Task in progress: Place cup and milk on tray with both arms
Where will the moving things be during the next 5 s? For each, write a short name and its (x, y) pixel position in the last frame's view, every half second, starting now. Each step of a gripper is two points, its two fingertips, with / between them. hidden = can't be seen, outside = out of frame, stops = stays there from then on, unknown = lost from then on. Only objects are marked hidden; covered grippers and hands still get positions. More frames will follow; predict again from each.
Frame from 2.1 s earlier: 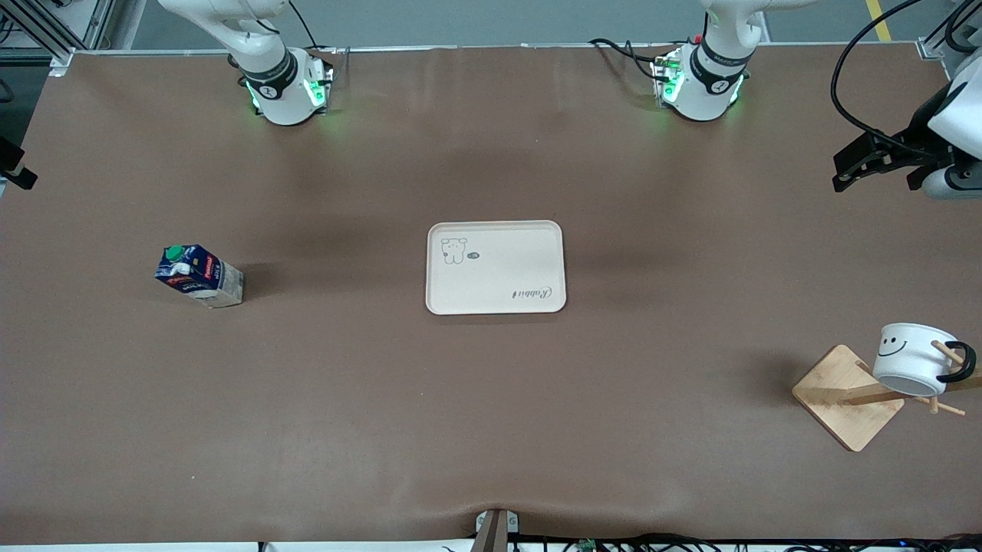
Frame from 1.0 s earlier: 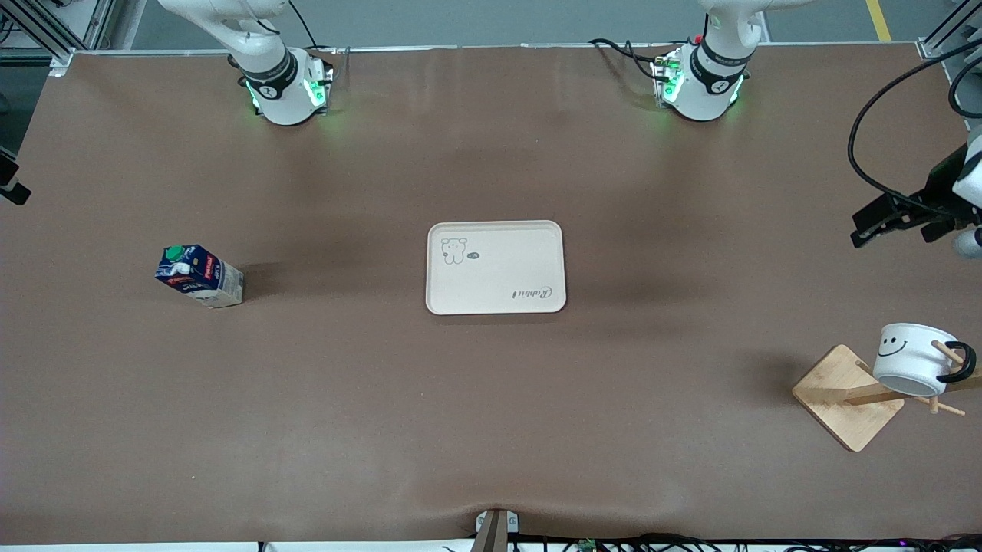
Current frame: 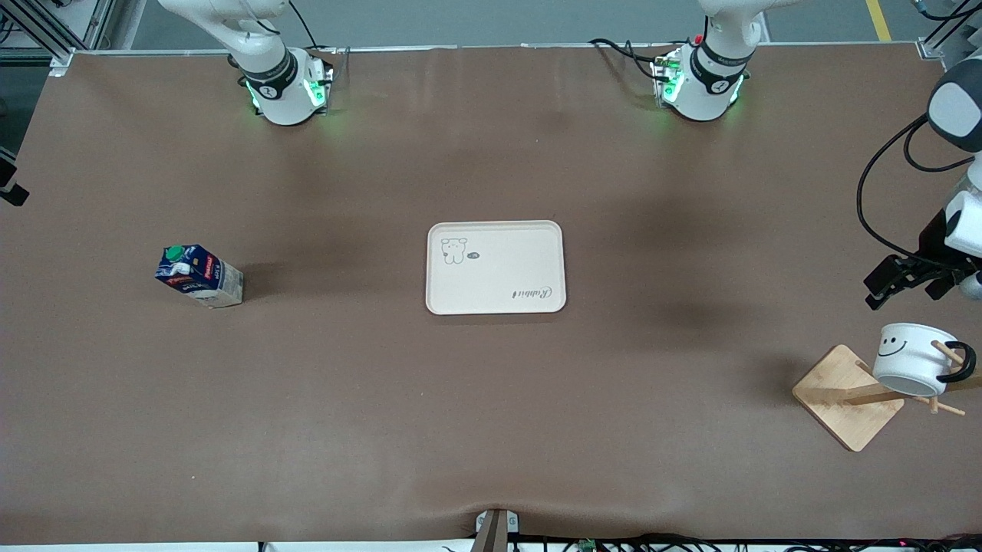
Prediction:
white smiley mug: (919, 359) (919, 359) (919, 360) (919, 362) (924, 369) (923, 368) (905, 359) (857, 343) (780, 322) (708, 302) (637, 279)
robot's left gripper: (875, 307)/(930, 297) (873, 321)/(928, 314) (876, 331)/(931, 327) (878, 344)/(927, 340) (888, 348)/(903, 346) (884, 350)/(891, 349) (870, 339)/(876, 339) (823, 318)/(829, 318) (747, 298)/(752, 298) (683, 282)/(688, 281) (612, 256)/(617, 255)
robot's right gripper: outside/(22, 200) outside/(32, 176) outside/(34, 178) outside/(55, 204) (25, 215)/(85, 220) (76, 223)/(129, 228) (96, 234)/(148, 238) (123, 250)/(172, 254) (143, 260)/(189, 264) (144, 261)/(189, 265) (157, 274)/(199, 278)

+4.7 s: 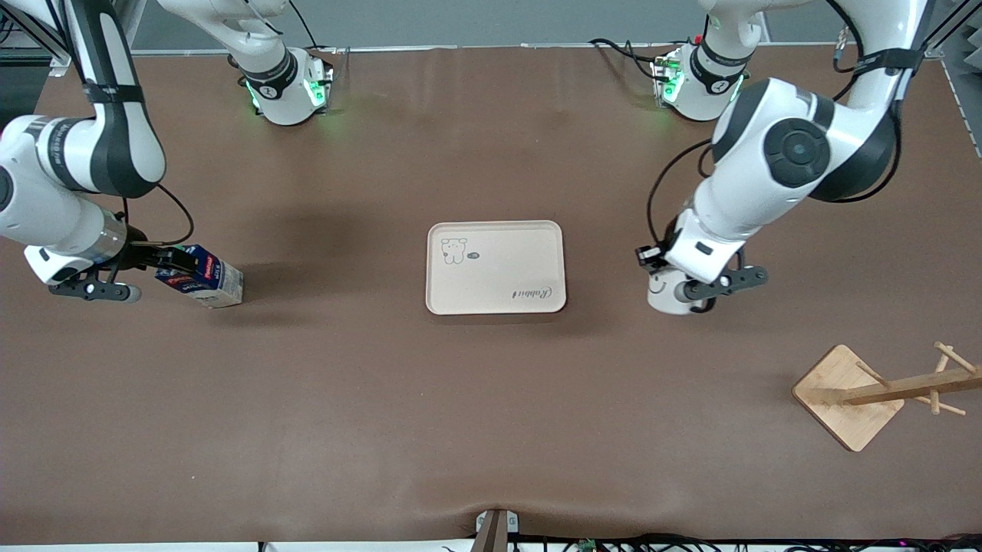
blue and white milk carton: (199, 274) (199, 274) (195, 259) (184, 235) (196, 222) (261, 223) (335, 227) (414, 238) (454, 245) stops
white smiley mug: (677, 290) (612, 271) hidden (541, 248) (537, 252) (540, 254) stops
robot's left gripper: (651, 269)/(655, 268) (586, 249)/(590, 247) (539, 237)/(543, 234) (513, 251)/(516, 248) (516, 262)/(519, 259) (519, 272)/(527, 262) (515, 296)/(538, 262) (547, 319)/(571, 281) (595, 331)/(620, 292) (655, 340)/(684, 302) (694, 335)/(732, 303)
robot's right gripper: (145, 265)/(191, 270) (163, 272)/(196, 275) (146, 259)/(177, 262) (140, 233)/(168, 237) (142, 224)/(171, 230) (201, 225)/(231, 228) (298, 228)/(325, 233) (394, 245)/(419, 251) (427, 246)/(451, 252) (437, 250)/(460, 255) (421, 251)/(465, 260)

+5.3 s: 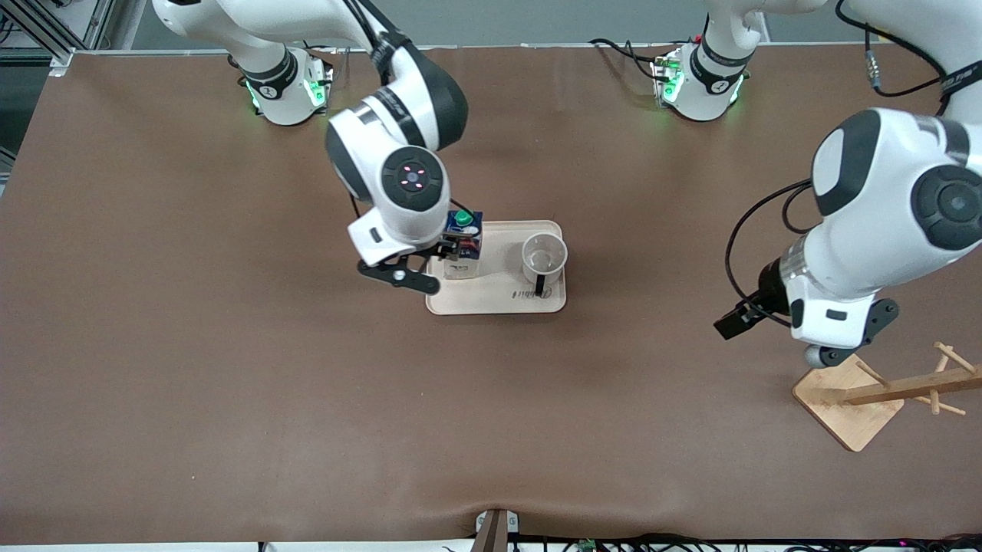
robot's left gripper: (721, 327)/(762, 296) (758, 303)/(806, 276) (823, 262)/(882, 242) (861, 191)/(931, 181) (857, 135)/(928, 132) (844, 131)/(915, 129) (853, 147)/(924, 144) (852, 148)/(922, 145) (852, 148)/(922, 145) (855, 144)/(925, 140) (860, 138)/(930, 133)
robot's right gripper: (391, 242)/(438, 255) (319, 254)/(369, 276) (205, 234)/(259, 259) (104, 225)/(164, 236) (20, 224)/(87, 219) (10, 211)/(77, 208) (21, 210)/(88, 206) stops

